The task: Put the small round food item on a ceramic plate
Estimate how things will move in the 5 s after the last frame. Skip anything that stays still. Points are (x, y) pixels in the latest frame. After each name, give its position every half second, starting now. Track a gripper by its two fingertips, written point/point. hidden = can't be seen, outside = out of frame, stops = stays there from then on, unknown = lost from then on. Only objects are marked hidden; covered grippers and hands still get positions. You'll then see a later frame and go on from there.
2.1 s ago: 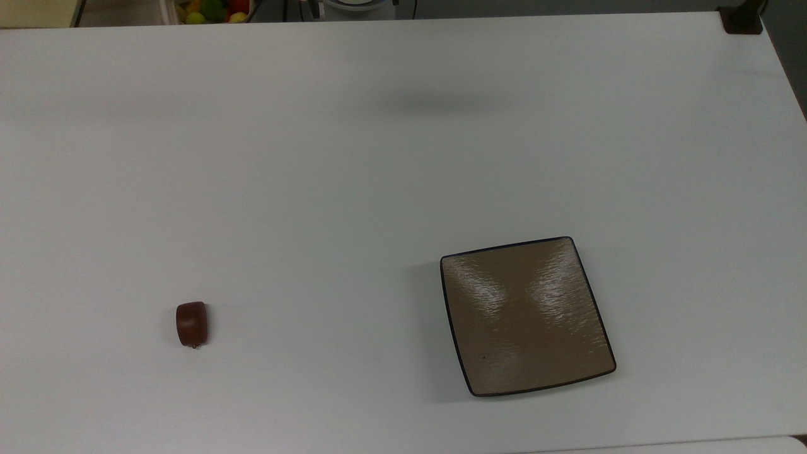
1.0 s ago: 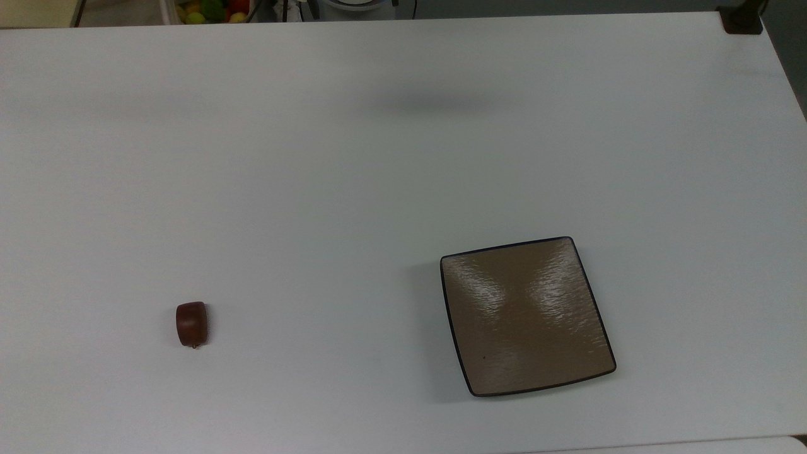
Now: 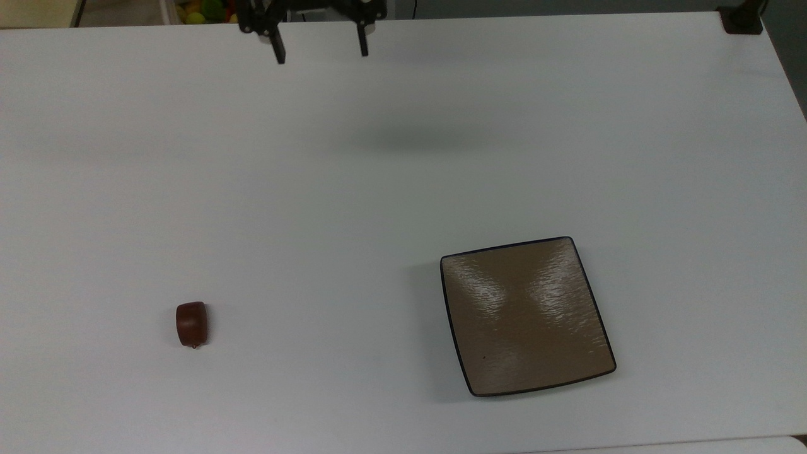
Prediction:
small reddish-brown sausage: (192, 324) (192, 324) (192, 324) (192, 324) (192, 324) (192, 324) (192, 324) (192, 325) (193, 328) (192, 311) (215, 244)
gripper: (284, 60)/(360, 53) (223, 150)/(298, 151) (198, 224)/(268, 230) (171, 268)/(238, 277) (166, 302)/(229, 312) (169, 313)/(231, 322) (165, 315)/(226, 323) (173, 324)/(215, 329) (189, 328)/(200, 330) (179, 322)/(187, 323) (210, 239)/(219, 240)

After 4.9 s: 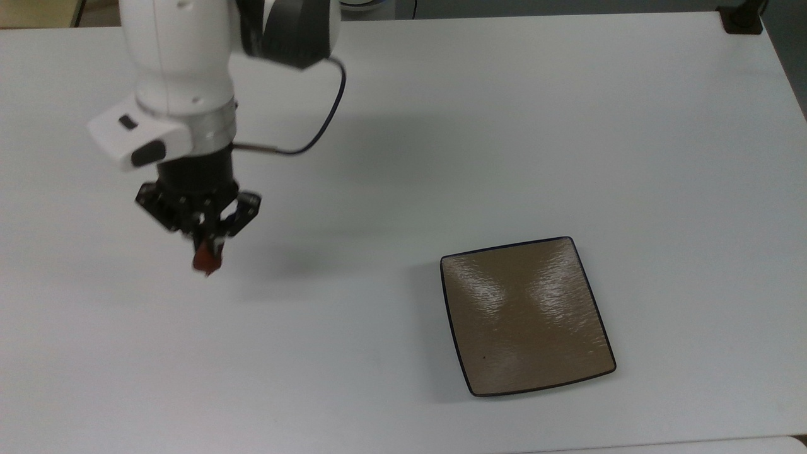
small reddish-brown sausage: (207, 252) (282, 181) (344, 180) (419, 206) (490, 246) (516, 281) (517, 310) (519, 319) (514, 322) stops
gripper: (202, 251)/(212, 252) (277, 176)/(286, 176) (332, 173)/(340, 172) (413, 212)/(421, 211) (495, 246)/(503, 245) (512, 296)/(520, 295) (510, 315)/(521, 313) (510, 325)/(524, 322) (499, 324)/(536, 318) (492, 322)/(545, 313) (475, 297)/(539, 290)

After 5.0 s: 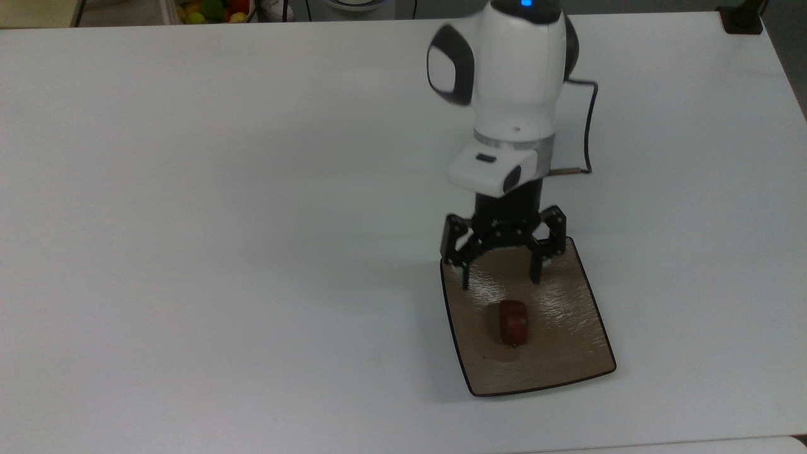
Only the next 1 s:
gripper: (470, 291)/(534, 285) (402, 148)/(474, 153) outside

